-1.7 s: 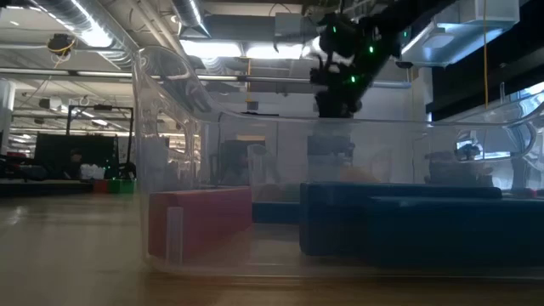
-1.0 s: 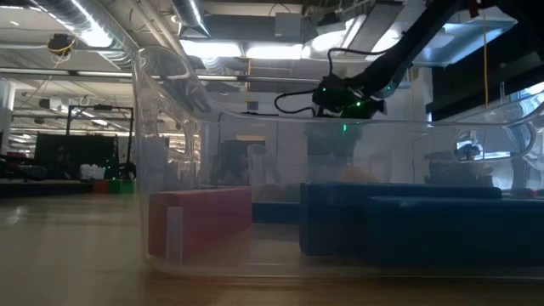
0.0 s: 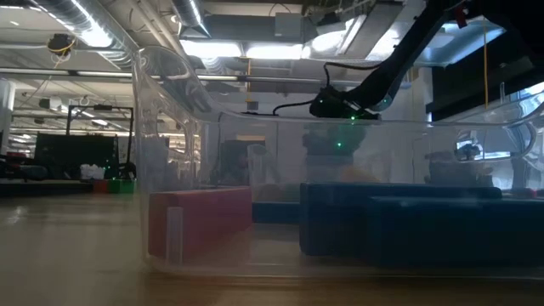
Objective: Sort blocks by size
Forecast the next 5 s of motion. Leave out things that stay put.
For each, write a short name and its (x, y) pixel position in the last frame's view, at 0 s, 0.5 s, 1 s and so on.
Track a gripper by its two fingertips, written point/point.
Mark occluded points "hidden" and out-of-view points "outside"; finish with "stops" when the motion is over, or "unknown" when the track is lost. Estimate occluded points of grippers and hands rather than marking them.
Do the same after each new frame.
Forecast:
small tan wooden block: hidden (298, 151) (274, 113) hidden hidden hidden hidden hidden hidden hidden hidden
robot's right gripper: (314, 191)/(316, 190) (315, 170)/(316, 169) (294, 120)/(295, 120) (241, 52)/(243, 55) (139, 56)/(143, 60) outside outside outside/(7, 9) (213, 44)/(221, 54) (332, 112)/(339, 112) (371, 156)/(385, 153)

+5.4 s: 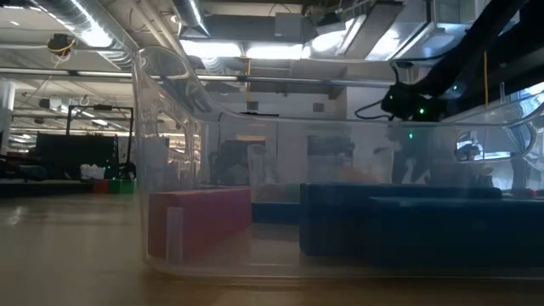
green block: hidden hidden hidden hidden (288, 94) (176, 60) (59, 32) hidden hidden hidden hidden
robot's right gripper: (394, 179)/(412, 176) (402, 194)/(417, 190) (401, 193)/(404, 192) (360, 145)/(362, 145) (300, 59)/(301, 62) (205, 17)/(207, 24) outside outside outside outside (7, 12)/(40, 47)

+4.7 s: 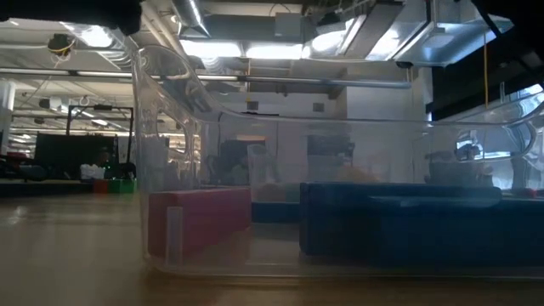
robot's left gripper: outside outside outside outside (171, 9)/outside (179, 31)/(186, 21) (186, 55)/(196, 49) (195, 78)/(206, 76) (195, 75)/(204, 73) (195, 73)/(204, 72) (188, 47)/(193, 41)
robot's right gripper: outside (49, 39)/(69, 66) (209, 46)/(204, 66) (310, 83)/(315, 85) (316, 135)/(327, 134) (310, 156)/(323, 159) (306, 151)/(317, 156) (283, 163)/(296, 169) (284, 188)/(300, 189) (285, 190)/(291, 191) (282, 168)/(287, 169)

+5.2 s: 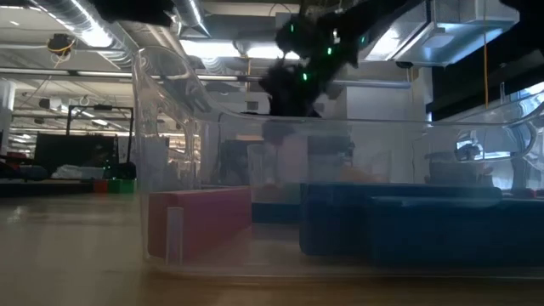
small red block: (273, 139) (189, 51) hidden hidden hidden hidden hidden hidden hidden hidden hidden
robot's left gripper: (175, 24)/(176, 12) outside outside outside outside outside outside outside (176, 39)/(184, 26) (186, 58)/(195, 51) (188, 68)/(199, 63)
robot's right gripper: (267, 137)/(273, 140) (184, 48)/(189, 59) outside/(65, 12) outside outside outside outside (230, 38)/(238, 52) (320, 94)/(328, 97) (336, 110)/(347, 108) (343, 120)/(353, 116)

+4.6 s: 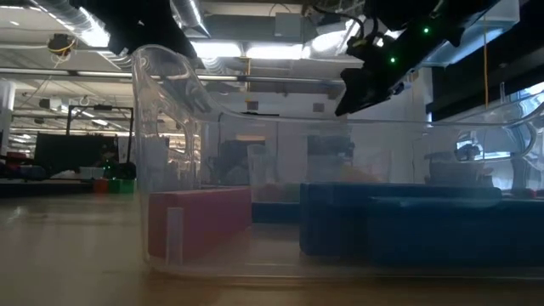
orange-red rectangular block: hidden hidden hidden hidden hidden hidden hidden hidden (261, 94) (241, 66) (214, 35)
clear plastic bin: (348, 183) (348, 183) (347, 183) (337, 183) (328, 183) (317, 183) stops
long pink-red block: (200, 221) (200, 221) (199, 221) (195, 221) (190, 220) (184, 218) stops
long blue block: (400, 220) (400, 220) (398, 220) (389, 218) (377, 216) (365, 214) stops
long blue block: (461, 232) (461, 232) (459, 232) (447, 230) (431, 227) (415, 224) (410, 224) stops
robot's left gripper: (186, 62)/(196, 55) (188, 70)/(199, 65) (189, 74)/(200, 69) (189, 74)/(200, 70) (189, 74)/(200, 70) (189, 74)/(200, 70) (189, 74)/(200, 70) (191, 64)/(200, 59) (187, 45)/(192, 37) (176, 25)/(176, 13) (157, 1)/outside
robot's right gripper: (338, 113)/(350, 110) (345, 123)/(355, 119) (315, 151)/(327, 153) (299, 177)/(312, 179) (296, 183)/(309, 184) (294, 184)/(304, 185) (298, 185)/(300, 185) (295, 142)/(297, 142) (269, 94)/(271, 95) (254, 72)/(256, 74) (235, 42)/(237, 46)

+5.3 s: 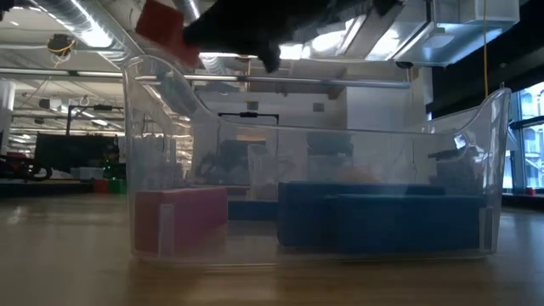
orange-red rectangular block: (169, 33) (34, 3) hidden hidden hidden hidden hidden hidden hidden hidden hidden
robot's left gripper: outside outside outside outside outside outside outside (167, 21)/(169, 2) (175, 31)/(177, 15) (178, 42)/(181, 28) (179, 41)/(182, 27)
robot's right gripper: (194, 44)/(196, 49) outside/(66, 8) outside outside outside/(110, 13) (231, 25)/(240, 32) (340, 60)/(347, 68) (348, 114)/(361, 116) (350, 126)/(363, 129) (347, 134)/(361, 139) (314, 163)/(329, 170)

